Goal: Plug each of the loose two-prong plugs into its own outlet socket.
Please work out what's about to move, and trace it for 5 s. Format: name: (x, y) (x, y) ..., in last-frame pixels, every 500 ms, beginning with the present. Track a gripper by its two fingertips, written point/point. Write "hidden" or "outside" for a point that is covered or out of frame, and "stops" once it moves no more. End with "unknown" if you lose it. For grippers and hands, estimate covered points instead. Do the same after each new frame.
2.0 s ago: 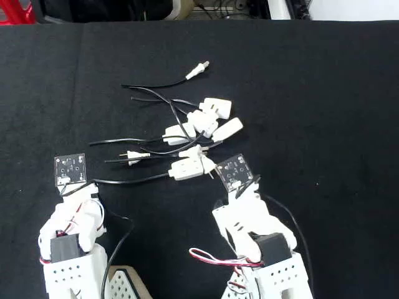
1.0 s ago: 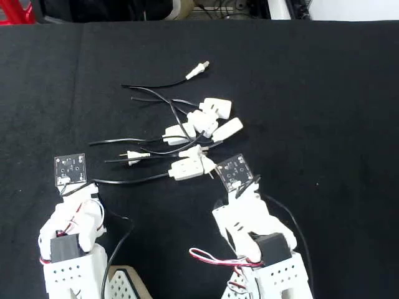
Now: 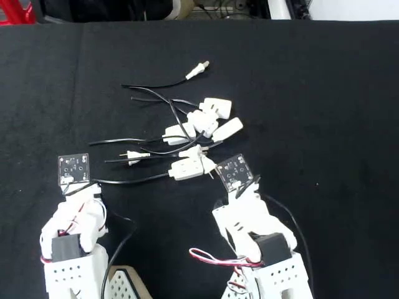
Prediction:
white outlet socket with black cord: (179, 171) (179, 171) (179, 171) (179, 171) (179, 171) (179, 171) (179, 171) (179, 171) (180, 171) (174, 183) (146, 204)
left gripper: (92, 196)/(87, 196) (121, 195)/(116, 194) (136, 190)/(131, 189) (147, 186)/(139, 181) (157, 183)/(148, 174) (171, 185)/(162, 170) (185, 186)/(175, 165) (193, 181)/(186, 159) (189, 176)/(184, 161) (186, 187)/(179, 174) (155, 212)/(148, 194)

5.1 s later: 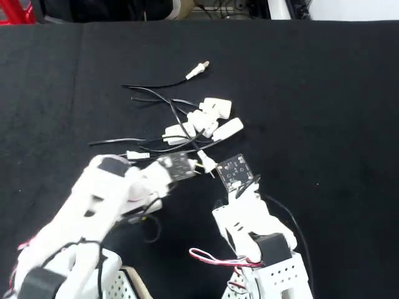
white outlet socket with black cord: (139, 208) (131, 215) stops
white two-prong plug with black cord: (177, 160) (177, 160) (177, 160) (177, 160) (177, 160) (177, 160) (177, 160) (177, 165) (175, 171) (172, 179) (171, 186)
left gripper: (148, 217)/(140, 199) (144, 244)/(130, 204) (126, 198)/(95, 194) (122, 196)/(97, 199) (123, 205)/(103, 206) (123, 213)/(108, 211) stops
right gripper: (226, 197)/(221, 199) (226, 197)/(221, 199) (221, 199)/(216, 203) (202, 178)/(196, 184) (186, 161)/(178, 175) (190, 156)/(181, 170) (188, 158)/(182, 170) (186, 163)/(182, 173) (183, 169)/(179, 178) (181, 177)/(177, 185) (180, 183)/(177, 191)

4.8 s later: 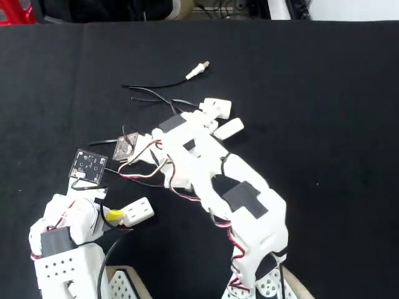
white two-prong plug with black cord: (171, 186) (171, 187) hidden hidden hidden (148, 181) (145, 191) stops
left gripper: (123, 213)/(108, 211) (123, 212)/(108, 210) (122, 196)/(91, 196) (136, 175)/(90, 181) (130, 167)/(79, 177) (92, 177)/(55, 188) (94, 181)/(59, 191) (97, 185)/(63, 194) (101, 188)/(68, 196) (103, 191)/(73, 198) (104, 192)/(74, 198)
right gripper: (180, 183)/(176, 191) (180, 184)/(177, 192) (148, 192)/(145, 200) (144, 201)/(141, 209) (145, 201)/(141, 209) (155, 188)/(148, 194) (163, 189)/(147, 201) (202, 173)/(187, 183) (213, 158)/(199, 169) (211, 156)/(201, 164) (209, 157)/(201, 164)

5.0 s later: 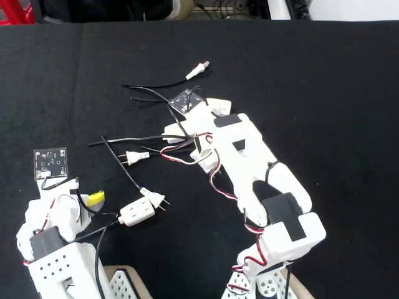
white two-prong plug with black cord: (199, 151) (199, 156) (198, 170) (196, 177) (194, 184) (191, 191) (190, 192) (188, 198) hidden hidden (185, 210)
left gripper: (104, 192)/(74, 198) (104, 192)/(74, 198) (106, 197)/(77, 201) (109, 202)/(85, 205) (112, 207)/(93, 209) (112, 208)/(94, 209) (112, 208)/(94, 209) (114, 208)/(97, 209) stops
right gripper: (209, 157)/(201, 164) (210, 162)/(203, 169) (209, 174)/(202, 182) (206, 181)/(199, 188) (203, 187)/(197, 194) (199, 193)/(193, 200) (198, 194)/(192, 201) (195, 200)/(189, 207) (182, 197)/(176, 203) (172, 201)/(166, 207) (187, 210)/(180, 215)

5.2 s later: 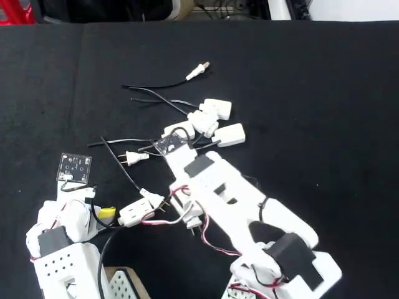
white two-prong plug with black cord: (185, 210) (184, 212) (186, 207) (190, 194) (194, 180) (196, 172) (193, 173) (190, 175) (189, 177) (193, 178) (193, 178)
right gripper: (193, 213)/(186, 219) (191, 214)/(185, 220) (194, 211)/(187, 216) (199, 197)/(192, 203) (204, 183)/(197, 189) (206, 175)/(199, 182) (203, 176)/(196, 183) (200, 178)/(193, 185) (198, 180)/(191, 187) (206, 175)/(196, 186) (211, 175)/(200, 187)

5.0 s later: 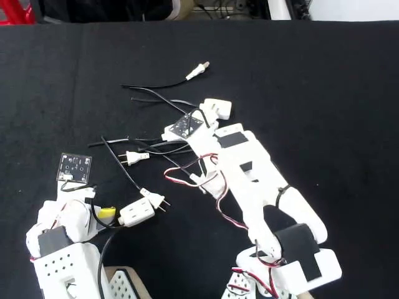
white two-prong plug with black cord: (193, 178) (193, 178) (193, 178) (192, 178) (195, 178) (202, 178) stops
right gripper: (211, 175)/(200, 187) (210, 178)/(199, 190) (205, 180)/(195, 191) (201, 181)/(193, 190) (204, 180)/(196, 188) (212, 181)/(205, 188) (216, 183)/(210, 190) (216, 182)/(210, 189) (216, 182)/(210, 189) stops

